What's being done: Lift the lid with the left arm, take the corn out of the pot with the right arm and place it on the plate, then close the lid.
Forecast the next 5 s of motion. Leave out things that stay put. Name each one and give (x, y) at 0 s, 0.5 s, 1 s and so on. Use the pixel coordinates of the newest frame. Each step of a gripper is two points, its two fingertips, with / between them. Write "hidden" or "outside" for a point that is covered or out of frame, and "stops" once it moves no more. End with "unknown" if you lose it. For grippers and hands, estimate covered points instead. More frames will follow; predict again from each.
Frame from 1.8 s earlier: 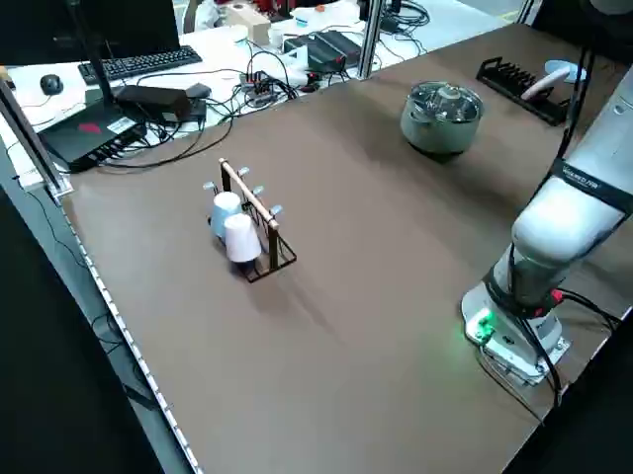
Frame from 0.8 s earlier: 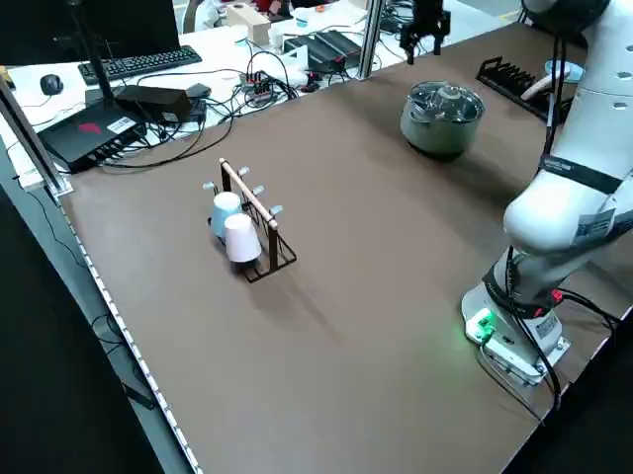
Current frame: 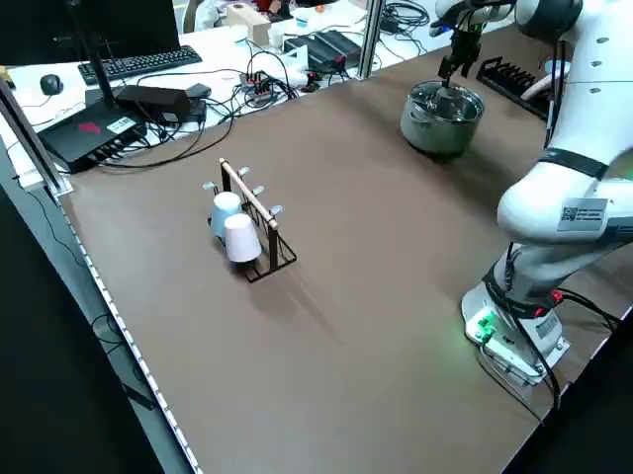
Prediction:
glass pot lid: (446, 102) (446, 102) (446, 102) (446, 102) (446, 102) (446, 102) (438, 95) (418, 79) (399, 63) (381, 73) (364, 82)
left gripper: (445, 86)/(464, 77) (444, 89)/(460, 81) (443, 92)/(456, 84) (444, 93)/(454, 86) (445, 93)/(454, 87) (446, 93)/(454, 87) (439, 86)/(446, 80) (418, 69)/(426, 64) (397, 52)/(405, 47) (378, 62)/(388, 57) (360, 72)/(370, 67)

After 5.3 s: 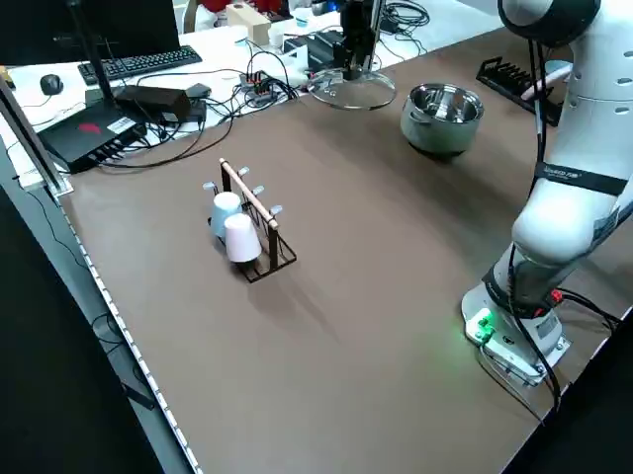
glass pot lid: (352, 89) (346, 93) (341, 97) stops
left gripper: (348, 78)/(358, 73) (342, 82)/(352, 77) (336, 86)/(347, 81) stops
right gripper: outside outside (447, 52)/(467, 61) (438, 71)/(458, 81) (429, 91)/(448, 101) (424, 105)/(441, 116) (425, 110)/(441, 119) (427, 113)/(441, 122) (428, 116)/(440, 123) stops

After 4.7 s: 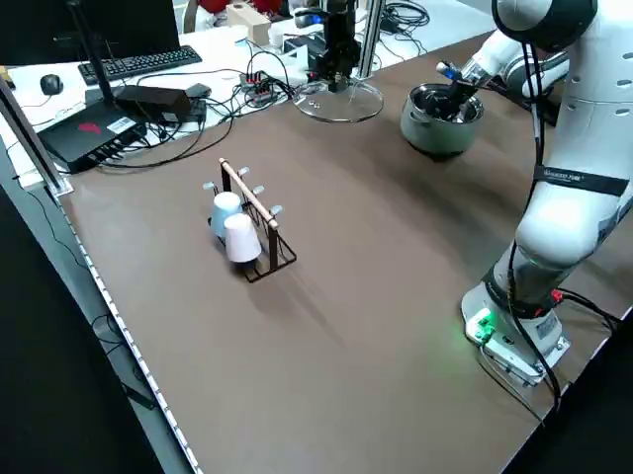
glass pot lid: (338, 100) (338, 100) (342, 98) (351, 95) (360, 91) (377, 87) (402, 84) (427, 81) (438, 85) (442, 92) (447, 99)
orange-yellow corn cob: hidden hidden (435, 96) (460, 63) (485, 30) (498, 12) hidden hidden hidden hidden (556, 58)
left gripper: (333, 89)/(344, 84) (333, 89)/(344, 84) (337, 88)/(348, 82) (346, 84)/(357, 79) (355, 81)/(366, 75) (372, 78)/(383, 72) (398, 75)/(408, 70) (425, 73)/(434, 68) (436, 77)/(445, 72) (441, 84)/(449, 78) (445, 91)/(453, 85)
right gripper: (430, 119)/(439, 125) (425, 111)/(433, 118) (432, 93)/(439, 100) (458, 60)/(465, 67) (484, 27)/(491, 34) (497, 9)/(504, 16) outside outside outside outside (559, 54)/(553, 62)

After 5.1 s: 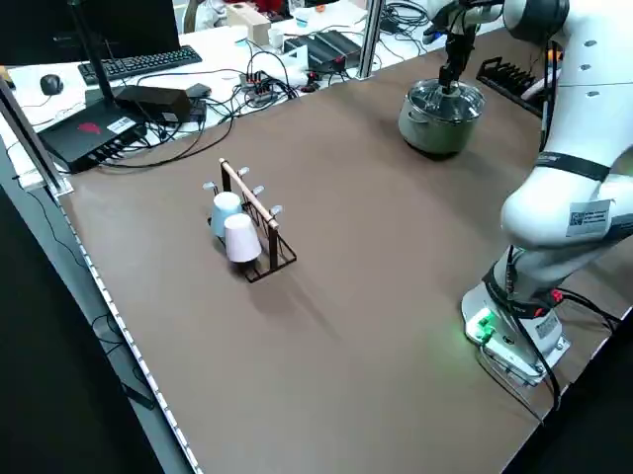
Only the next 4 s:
left gripper: (446, 92)/(454, 86) (446, 93)/(454, 87) (443, 92)/(454, 84) (440, 90)/(454, 81) (427, 76)/(445, 66) (403, 50)/(427, 42) (381, 26)/(411, 21) (371, 21)/(401, 15) (360, 15)/(390, 9)
right gripper: (559, 54)/(553, 62) (565, 61)/(559, 69) (569, 59)/(560, 68) (572, 56)/(561, 68) outside outside outside outside outside

